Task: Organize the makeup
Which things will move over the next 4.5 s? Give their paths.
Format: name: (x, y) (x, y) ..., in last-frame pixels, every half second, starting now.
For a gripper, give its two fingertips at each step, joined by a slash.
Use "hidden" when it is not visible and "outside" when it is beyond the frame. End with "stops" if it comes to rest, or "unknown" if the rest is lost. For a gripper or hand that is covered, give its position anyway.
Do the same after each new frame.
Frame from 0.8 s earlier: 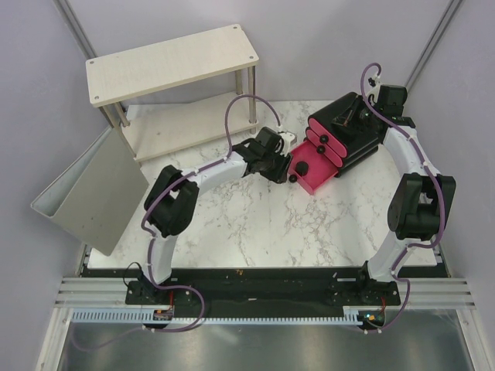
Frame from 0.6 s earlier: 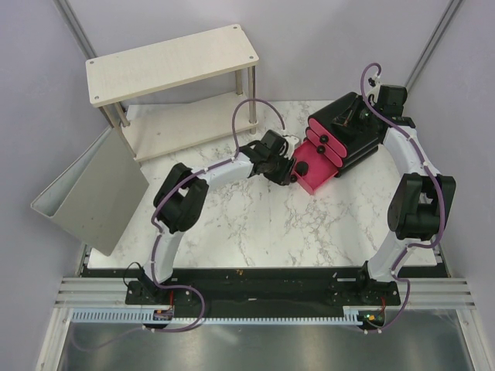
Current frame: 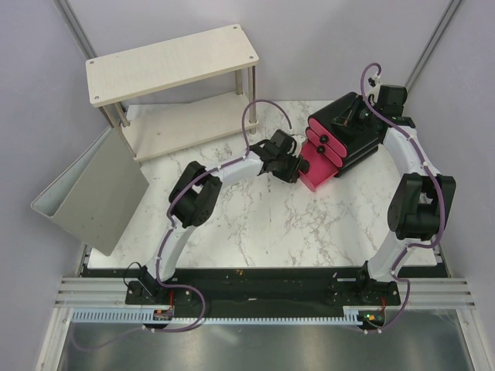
pink drawer with black knob: (318, 162) (326, 155) (333, 151) (337, 148) stops
robot's left gripper: (289, 179)/(296, 182) (300, 168)/(309, 171) (309, 163)/(319, 166) (314, 162)/(324, 163) (315, 161)/(327, 162) (317, 162)/(328, 164) (298, 163)/(313, 172) (241, 165)/(260, 173) (230, 162)/(251, 172) (214, 178)/(237, 187)
robot's right gripper: (334, 123)/(334, 123) (334, 123)/(334, 123) (334, 123)/(334, 123) (334, 123)/(334, 123) (334, 123)/(334, 123) (335, 122)/(335, 122) (335, 122)/(335, 122) (339, 125)/(346, 128) (344, 150)/(368, 159) (342, 195)/(366, 205)

